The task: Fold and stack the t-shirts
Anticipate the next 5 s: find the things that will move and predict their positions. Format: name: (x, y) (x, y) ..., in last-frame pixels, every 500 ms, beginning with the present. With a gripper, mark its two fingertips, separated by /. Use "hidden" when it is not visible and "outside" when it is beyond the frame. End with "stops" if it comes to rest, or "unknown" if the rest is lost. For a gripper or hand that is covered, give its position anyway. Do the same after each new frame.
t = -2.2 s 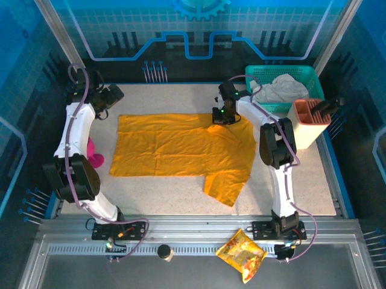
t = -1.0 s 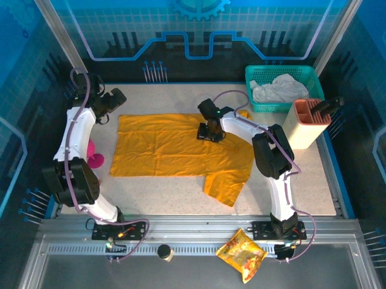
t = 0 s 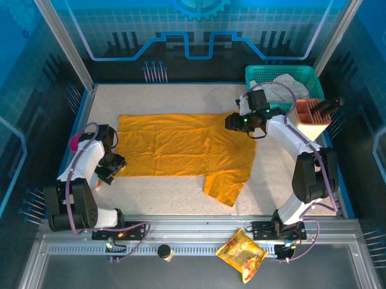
robot's left gripper: (112, 181)/(120, 172) (113, 182)/(117, 175) (113, 180)/(117, 173) (114, 177)/(114, 177) (117, 176)/(117, 175) (124, 171)/(124, 171) (119, 167)/(119, 166) (119, 166)/(119, 166) (119, 165)/(119, 164) (119, 164)/(120, 164) (121, 157)/(121, 157)
robot's right gripper: (226, 125)/(233, 126) (228, 124)/(234, 125) (227, 124)/(234, 125) (228, 125)/(234, 126) (225, 138)/(234, 136) (224, 167)/(226, 154) (242, 213)/(236, 201) (234, 214)/(229, 204) (230, 209)/(227, 201) (230, 205)/(230, 205) (232, 170)/(232, 170)

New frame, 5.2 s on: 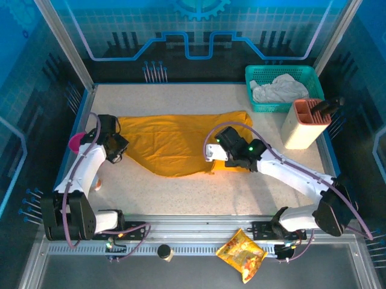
robot's left gripper: (121, 151)/(121, 150) (116, 141)/(117, 141) (118, 138)/(118, 137) (116, 141)/(120, 138) (112, 140)/(125, 130) (114, 142)/(127, 134) (118, 140)/(128, 135) (117, 134)/(118, 133) (117, 140)/(127, 137) (119, 139)/(129, 135) (119, 142)/(129, 139)
robot's right gripper: (229, 151)/(229, 150) (227, 131)/(227, 131) (230, 116)/(230, 116) (228, 119)/(228, 118) (229, 116)/(236, 105) (233, 105)/(244, 97) (232, 116)/(243, 108) (238, 113)/(250, 106) (241, 111)/(253, 105) stops

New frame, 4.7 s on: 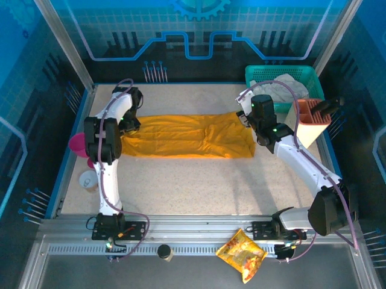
orange t-shirt: (185, 136) (185, 136) (185, 136) (185, 136) (185, 136) (184, 136) (178, 138) (184, 143) (185, 144) (182, 146) (185, 148)
robot's left gripper: (119, 138)/(129, 135) (120, 142)/(126, 140) (119, 132)/(121, 131) (110, 133)/(122, 131) (135, 116)/(135, 116) (142, 134)/(142, 134) (140, 153)/(140, 153) (165, 171)/(165, 171) (162, 139)/(164, 138) (157, 167)/(158, 167) (167, 174)/(168, 174)
robot's right gripper: (242, 111)/(254, 104) (243, 110)/(254, 104) (244, 110)/(256, 103) (245, 113)/(259, 107) (243, 145)/(243, 145) (234, 153)/(234, 153) (223, 124)/(223, 124) (222, 110)/(223, 110) (223, 104)/(223, 104) (210, 139)/(211, 139) (209, 125)/(209, 125)

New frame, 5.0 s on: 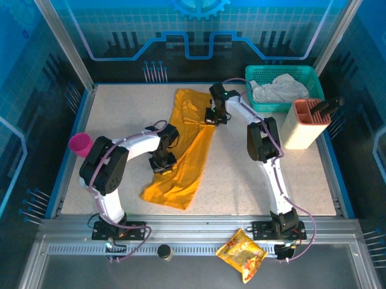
orange t-shirt: (185, 148) (192, 145) (194, 144) (194, 144) (194, 144) (194, 144) (194, 144) (195, 145) (196, 147) stops
robot's left gripper: (167, 174)/(167, 174) (181, 172)/(182, 172) (170, 151)/(183, 146) (140, 105)/(165, 104) (118, 113)/(145, 114) (121, 119)/(147, 120) (122, 122)/(148, 122) (122, 123)/(148, 124) (123, 125)/(149, 125) (141, 117)/(162, 130) (166, 148)/(170, 171)
robot's right gripper: (209, 125)/(209, 126) (214, 119)/(214, 119) (210, 115)/(212, 115) (206, 136)/(215, 118) (215, 199)/(209, 184) (207, 205)/(203, 194) (210, 204)/(207, 196) (214, 200)/(214, 199) (221, 204)/(220, 202) (223, 206)/(219, 196) (223, 206)/(221, 199)

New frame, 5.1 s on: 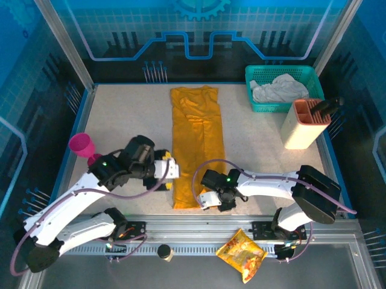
orange t-shirt: (197, 148) (197, 148) (197, 148) (197, 148) (197, 146) (197, 138) (197, 128) (197, 124) stops
robot's left gripper: (170, 160)/(170, 183) (183, 198)/(177, 213) (181, 206)/(176, 216) (180, 203)/(175, 213) (180, 203)/(180, 204) (181, 185)/(181, 185) (182, 134)/(182, 134) (179, 127)/(179, 127) (181, 125)/(181, 125) (178, 110)/(184, 125) (161, 87)/(173, 102)
robot's right gripper: (223, 206)/(222, 200) (222, 203)/(222, 202) (222, 202)/(222, 202) (222, 202)/(222, 202) (222, 201)/(222, 201) (222, 178)/(222, 177) (220, 136)/(220, 136) (216, 128)/(216, 128) (218, 127)/(218, 127) (217, 128)/(223, 119) (224, 120)/(231, 107)

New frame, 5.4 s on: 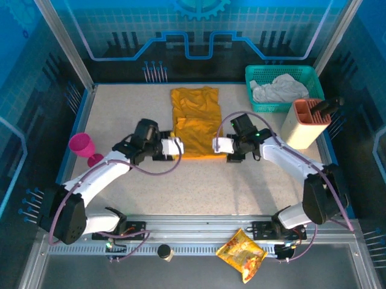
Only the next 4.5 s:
orange t-shirt: (197, 123) (197, 123) (197, 123) (197, 124) (196, 126) (195, 127) (192, 132) (194, 129) (194, 127) (193, 124)
robot's left gripper: (173, 138)/(174, 153) (182, 156)/(180, 170) (181, 149)/(178, 163) (178, 156)/(175, 166) (177, 159)/(177, 159) (175, 156)/(175, 156) (170, 156)/(170, 156) (170, 119)/(170, 119) (170, 112)/(170, 112) (168, 108)/(168, 109)
robot's right gripper: (228, 157)/(228, 144) (224, 167)/(223, 157) (219, 161)/(218, 152) (219, 163)/(218, 155) (218, 159)/(218, 158) (221, 158)/(221, 158) (221, 150)/(221, 150) (212, 115)/(213, 115) (212, 110)/(212, 110) (211, 106)/(211, 106)

